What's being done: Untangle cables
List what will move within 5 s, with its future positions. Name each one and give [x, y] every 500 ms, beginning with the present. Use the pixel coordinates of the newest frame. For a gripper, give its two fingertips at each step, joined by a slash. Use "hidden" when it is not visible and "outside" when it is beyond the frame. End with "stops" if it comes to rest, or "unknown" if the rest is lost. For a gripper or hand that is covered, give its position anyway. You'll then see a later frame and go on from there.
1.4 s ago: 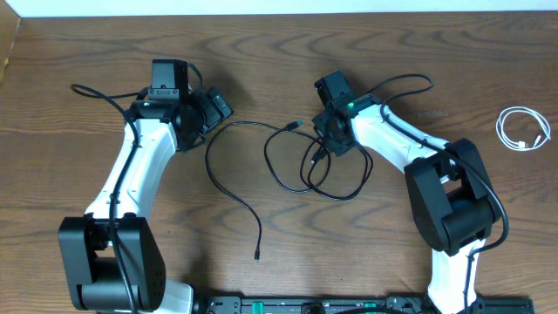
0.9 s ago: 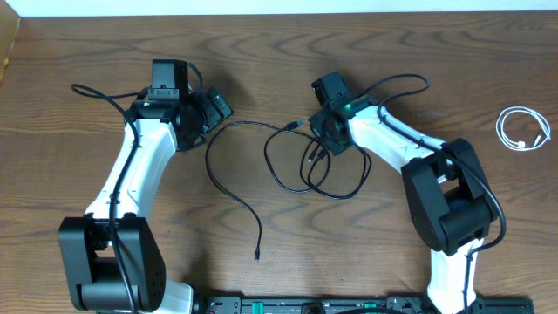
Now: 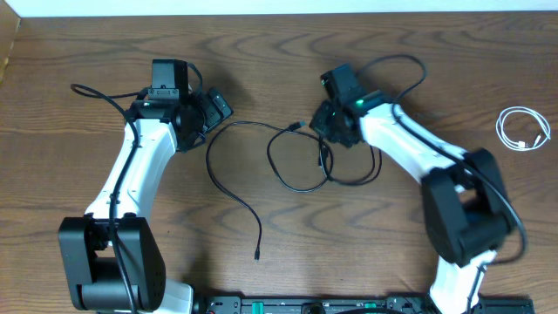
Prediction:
short black cable: [344, 152] [341, 152] [337, 152] [336, 152] [336, 151] [337, 151] [337, 151] [337, 151] [337, 151] [333, 152] [331, 153]
robot's right gripper: [321, 130]/[321, 130] [309, 124]/[309, 124] [299, 147]/[299, 147] [302, 155]/[302, 155] [295, 160]/[297, 160] [283, 156]/[302, 155] [297, 143]/[316, 144] [290, 148]/[309, 149] [287, 154]/[305, 154] [299, 168]/[320, 164] [302, 177]/[322, 170]

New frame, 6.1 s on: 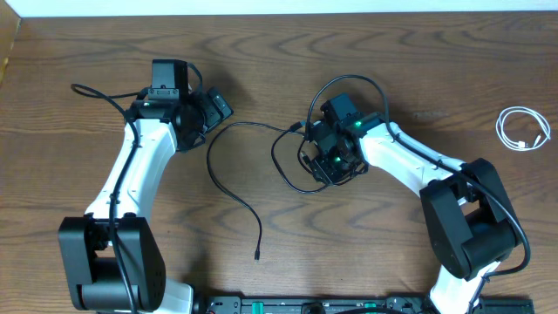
short black cable: [331, 155] [331, 155] [330, 154] [330, 154] [330, 154] [336, 151] [350, 144] [343, 147] stops
robot's right gripper: [315, 178]/[327, 169] [311, 187]/[318, 179] [314, 184]/[321, 177] [318, 182]/[321, 178] [320, 181]/[320, 181] [317, 122]/[317, 122] [430, 73]/[430, 73] [485, 82]/[489, 83] [372, 114]/[386, 116] [315, 136]/[315, 136] [300, 147]/[313, 147]

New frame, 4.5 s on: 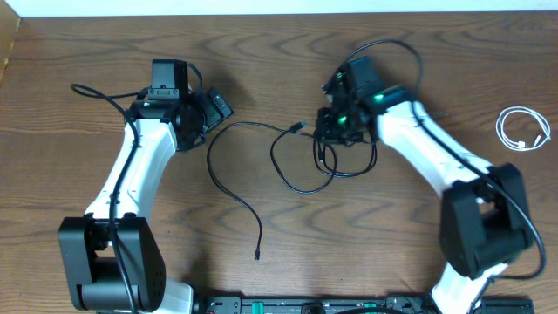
long black cable: [270, 164] [270, 164] [270, 164] [270, 164] [270, 164] [276, 154] stops
short black cable: [343, 147] [343, 147] [343, 148] [343, 148] [340, 146] [333, 103] [337, 106] [344, 117] stops
robot's left gripper: [198, 131]/[228, 108] [198, 131]/[228, 108] [198, 131]/[228, 108] [198, 131]/[228, 108] [198, 131]/[228, 108] [198, 131]/[228, 108] [198, 131]/[228, 108] [198, 131]/[228, 108] [198, 131]/[228, 108] [198, 131]/[228, 108] [211, 121]/[221, 113]
robot's right gripper: [312, 138]/[314, 138] [299, 147]/[312, 147] [307, 150]/[316, 150] [308, 148]/[312, 148] [310, 143]/[310, 143] [334, 73]/[334, 73] [393, 9]/[393, 9] [383, 51]/[393, 46] [345, 89]/[365, 86] [316, 124]/[331, 120] [309, 141]/[321, 137]

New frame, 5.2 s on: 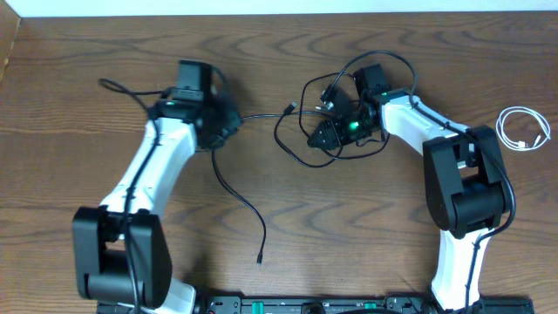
short black cable: [344, 117] [343, 118] [342, 119] [342, 119] [342, 118] [343, 117] [345, 114] [353, 108] [382, 86] [419, 96] [441, 118]
robot's left gripper: [238, 125]/[239, 124] [286, 136]/[289, 134] [300, 141]/[303, 140] [305, 144]/[308, 142] [306, 142]/[309, 140] [309, 134]/[310, 134] [297, 139]/[298, 138] [285, 141]/[286, 141] [284, 141]/[286, 141] [284, 140]/[286, 140] [280, 140]/[281, 140]
robot's right gripper: [309, 143]/[321, 140] [304, 150]/[316, 149] [310, 148]/[315, 151] [309, 147]/[315, 151] [309, 149]/[313, 151] [311, 150]/[311, 150] [311, 151]/[311, 151] [318, 115]/[318, 115] [381, 56]/[381, 56] [483, 38]/[483, 38] [483, 79]/[483, 79]

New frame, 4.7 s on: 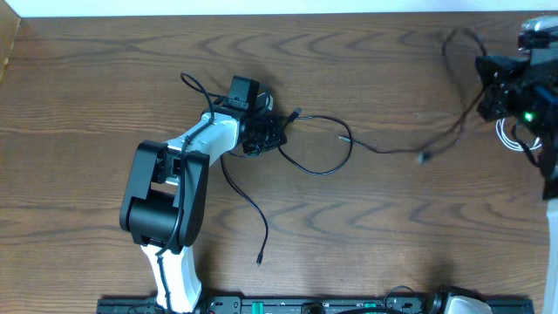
short black cable: [436, 108] [445, 125] [458, 99] [460, 133] [467, 134] stops
robot's left gripper: [284, 140]/[286, 140] [279, 139]/[280, 139] [279, 139]/[280, 138] [279, 139]/[281, 138] [271, 125]/[280, 123] [224, 147]/[239, 141] [214, 159]/[229, 152] [213, 174]/[228, 168] [230, 172]/[246, 163] [239, 161]/[255, 153] [249, 150]/[264, 142]
robot's right gripper: [478, 63]/[478, 63] [480, 81]/[480, 81] [497, 69]/[497, 69] [473, 94]/[508, 100] [430, 96]/[462, 100] [353, 120]/[374, 116] [294, 146]/[313, 138] [273, 160]/[293, 151] [267, 164]/[285, 157] [264, 170]/[278, 165] [256, 175]/[265, 174]

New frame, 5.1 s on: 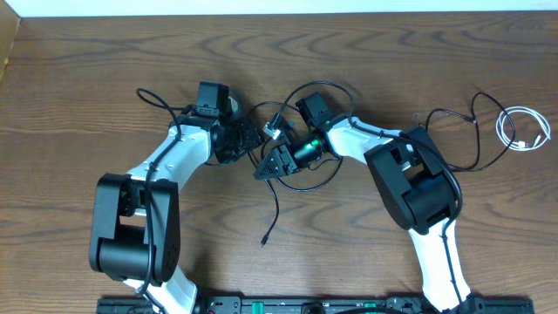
long black cable: [285, 156] [285, 154] [286, 153] [287, 151] [296, 136] [310, 112] [380, 120] [394, 124] [391, 128] stops
robot's left gripper: [250, 147]/[264, 139] [249, 138]/[263, 130] [248, 137]/[263, 130] [232, 137]/[257, 121] [222, 138]/[248, 121] stops
robot's right gripper: [256, 176]/[264, 175] [256, 172]/[261, 172] [260, 172]/[260, 172] [263, 173]/[263, 173] [275, 132]/[275, 132] [360, 75]/[360, 75] [432, 84]/[432, 84] [438, 89]/[446, 90] [386, 104]/[416, 105] [347, 130]/[356, 127] [352, 147]/[362, 144]

